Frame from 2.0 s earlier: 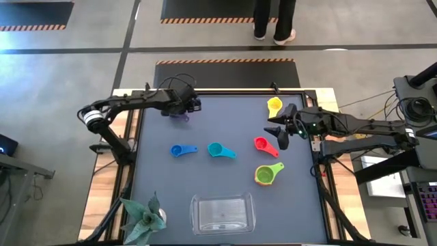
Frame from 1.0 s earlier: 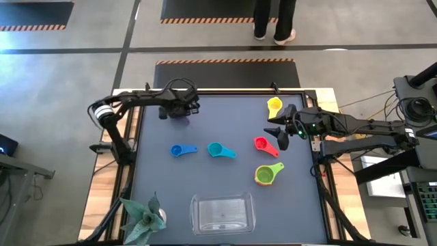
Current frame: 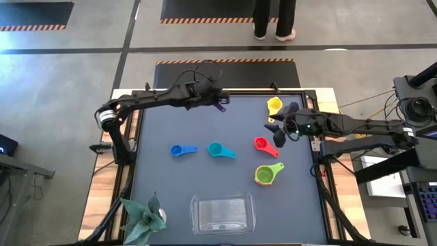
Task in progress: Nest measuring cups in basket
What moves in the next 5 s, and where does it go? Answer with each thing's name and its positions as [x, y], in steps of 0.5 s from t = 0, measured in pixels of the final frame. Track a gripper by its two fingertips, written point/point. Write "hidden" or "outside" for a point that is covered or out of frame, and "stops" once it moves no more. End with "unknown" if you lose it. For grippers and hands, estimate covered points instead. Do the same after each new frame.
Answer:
purple measuring cup: [214, 103] [237, 113] [239, 117] [240, 122] [241, 124] [242, 127] [243, 131] [244, 138] [245, 146] [251, 160] [260, 173]
robot's left gripper: [218, 96]/[218, 96] [241, 109]/[241, 109] [246, 119]/[246, 119] [246, 119]/[246, 119] [246, 120]/[246, 120] [246, 120]/[246, 120] [237, 120]/[241, 121] [227, 107]/[234, 110] [216, 95]/[222, 99] [208, 104]/[211, 106] [196, 109]/[197, 110]
robot's right gripper: [265, 125]/[269, 117] [259, 125]/[263, 119] [257, 135]/[261, 130] [254, 137]/[258, 133] [247, 137]/[251, 133] [248, 134]/[248, 134] [249, 136]/[249, 136] [252, 138]/[252, 138] [257, 148]/[257, 148] [263, 163]/[263, 163] [275, 173]/[275, 173]

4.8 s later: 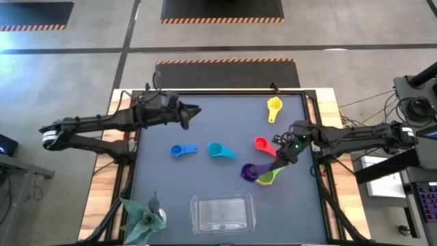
purple measuring cup: [256, 172] [266, 175] [269, 175] stops
robot's left gripper: [199, 107]/[201, 108] [197, 111]/[198, 112] [204, 111]/[206, 113] [205, 111]/[206, 113] [205, 112]/[206, 114] [205, 113]/[207, 114] [209, 122]/[210, 123] [214, 125]/[216, 127] [211, 119]/[212, 121] [198, 117]/[200, 119] [195, 115]/[196, 117]
robot's right gripper: [269, 170]/[269, 170] [280, 174]/[280, 174] [282, 174]/[282, 174] [281, 172]/[281, 172] [281, 171]/[282, 171] [289, 163]/[291, 160] [277, 151]/[279, 146] [276, 131]/[281, 127] [273, 114]/[284, 112] [262, 114]/[275, 113] [263, 113]/[271, 112]

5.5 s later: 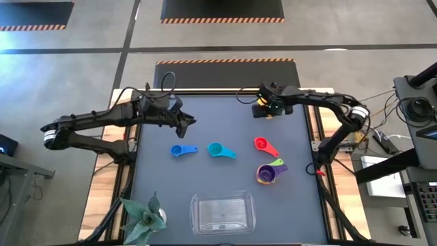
yellow measuring cup: [265, 105] [256, 116] [268, 151] [270, 164] [271, 172] stops
robot's right gripper: [265, 114]/[269, 114] [260, 128]/[263, 125] [281, 159]/[280, 153] [284, 165]/[282, 159] [286, 171]/[283, 165] [284, 172]/[281, 165] [277, 163]/[276, 154] [270, 156]/[271, 148] [266, 160]/[267, 152] [266, 149]/[269, 142] [266, 153]/[270, 142]

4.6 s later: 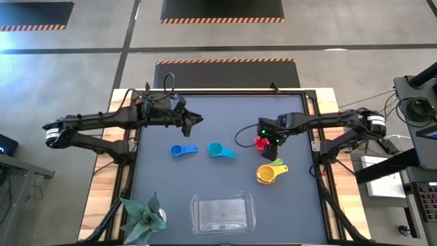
teal measuring cup: [221, 150] [221, 150] [221, 150] [221, 150] [221, 150] [221, 150] [223, 150] [236, 146] [264, 156] [275, 170] [272, 172]
robot's left gripper: [201, 116]/[203, 118] [201, 117]/[202, 119] [199, 117]/[200, 119] [182, 113]/[183, 115] [177, 119]/[178, 121] [178, 123]/[179, 124] [179, 123]/[180, 124] [182, 123]/[184, 124] [187, 122]/[188, 123] [189, 123]/[190, 124] [191, 123]/[192, 124]
robot's right gripper: [267, 150]/[270, 142] [265, 153]/[269, 142] [246, 146]/[251, 135] [229, 153]/[232, 141] [225, 158]/[228, 146] [226, 158]/[229, 148] [231, 155]/[232, 150] [245, 151]/[245, 145] [272, 160]/[270, 154] [284, 172]/[282, 166] [283, 173]/[280, 166]

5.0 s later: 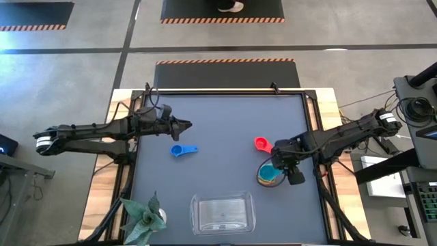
red measuring cup: [265, 146] [265, 146] [265, 146] [265, 146] [265, 146] [266, 146] [262, 142] [262, 154] [266, 158] [269, 163] [270, 169]
robot's right gripper: [283, 173]/[280, 166] [278, 163]/[278, 155] [273, 153]/[275, 146] [271, 151]/[274, 144] [265, 155]/[271, 143] [266, 154]/[270, 146] [265, 149]/[267, 145] [269, 155]/[269, 155] [270, 154]/[270, 154] [275, 158]/[275, 158] [283, 169]/[283, 169]

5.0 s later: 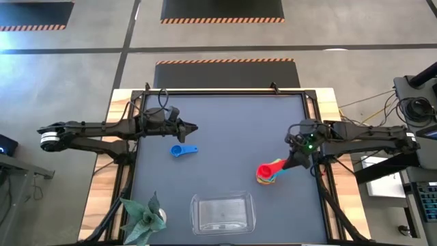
blue measuring cup: [183, 150] [183, 150] [183, 150] [183, 150] [183, 150] [183, 150] [189, 148] [199, 145] [209, 142] [216, 143] [216, 145]
robot's left gripper: [197, 126]/[198, 127] [197, 126]/[198, 127] [197, 126]/[198, 127] [197, 129]/[198, 130] [186, 140]/[187, 141] [170, 143]/[176, 148] [169, 148]/[174, 152] [176, 152]/[176, 153] [195, 141]/[195, 141] [206, 140]/[206, 140] [206, 143]/[206, 143]
robot's right gripper: [283, 169]/[283, 169] [283, 172]/[283, 172] [287, 175]/[288, 173] [293, 175]/[294, 172] [289, 168]/[291, 163] [287, 166]/[289, 161] [287, 165]/[289, 160] [286, 164]/[288, 159] [267, 147]/[269, 139] [243, 141]/[245, 133] [223, 149]/[223, 141]

